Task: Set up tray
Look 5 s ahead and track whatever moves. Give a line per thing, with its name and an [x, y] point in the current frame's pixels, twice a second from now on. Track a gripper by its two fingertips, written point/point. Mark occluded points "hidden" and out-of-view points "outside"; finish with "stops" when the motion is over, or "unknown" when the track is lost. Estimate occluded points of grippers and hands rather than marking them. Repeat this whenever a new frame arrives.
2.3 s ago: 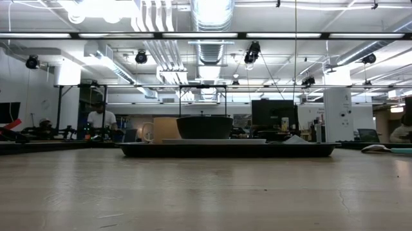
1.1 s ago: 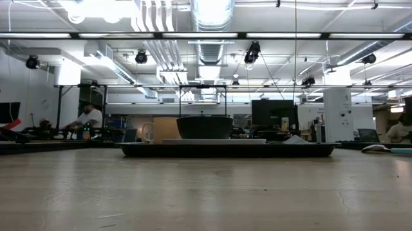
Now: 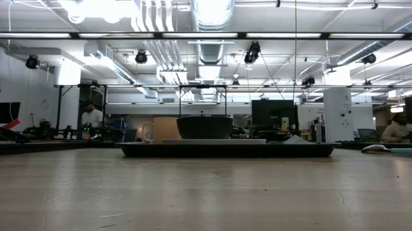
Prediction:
metal fork: hidden hidden hidden hidden [243, 14] [270, 62] [273, 93] [273, 121] [273, 137] [271, 142] [270, 143]
robot's right gripper: outside outside outside outside outside [263, 59]/[263, 60] [263, 93]/[264, 94] [266, 124]/[267, 125] [272, 139]/[272, 140] [271, 143]/[278, 146] [271, 103]/[278, 108]

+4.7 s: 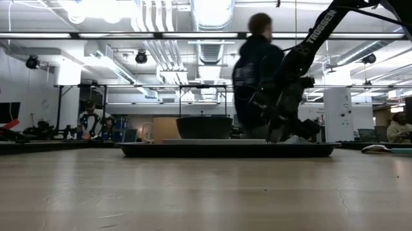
table knife: hidden hidden hidden hidden hidden hidden hidden hidden [1, 166] [10, 169] [74, 105]
robot's left gripper: outside outside [63, 24]/[80, 18] [1, 57]/[29, 54] outside/[28, 92] outside/[52, 106] [21, 86]/[84, 75] outside outside/[29, 170] outside [47, 130]/[51, 130]
robot's right gripper: [267, 137]/[276, 142] [273, 76]/[279, 82] [274, 44]/[280, 56] [274, 43]/[279, 55] [273, 42]/[280, 54] [276, 39]/[279, 51] [279, 33]/[280, 46] [278, 32]/[279, 45] [278, 32]/[279, 45] [275, 30]/[276, 43] [273, 27]/[274, 40]

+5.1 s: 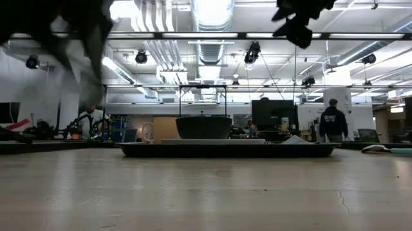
table knife: [89, 89] hidden hidden hidden hidden hidden [270, 96] [283, 121] [292, 137] hidden hidden
robot's left gripper: [105, 76]/[108, 75] outside outside outside outside outside outside outside outside stops
robot's right gripper: [274, 21]/[273, 35] outside outside outside outside [246, 38]/[246, 39] [263, 93]/[263, 94] [283, 127]/[283, 127] [286, 139]/[287, 139] [283, 139]/[285, 140] [281, 138]/[286, 140]

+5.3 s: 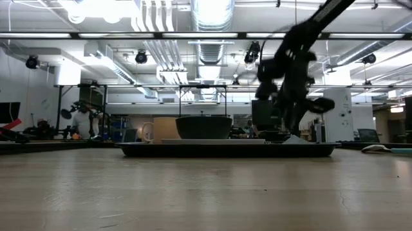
spoon with teal handle: [389, 150] [389, 150] [389, 150] [389, 150] [389, 150] [389, 150] [386, 148] [349, 88] [313, 28] hidden hidden
robot's right gripper: [288, 128]/[292, 129] [344, 112]/[354, 113] [369, 121]/[385, 122] [396, 141]/[408, 140] [395, 145]/outside [407, 154]/outside outside [399, 107]/[402, 106] outside outside outside

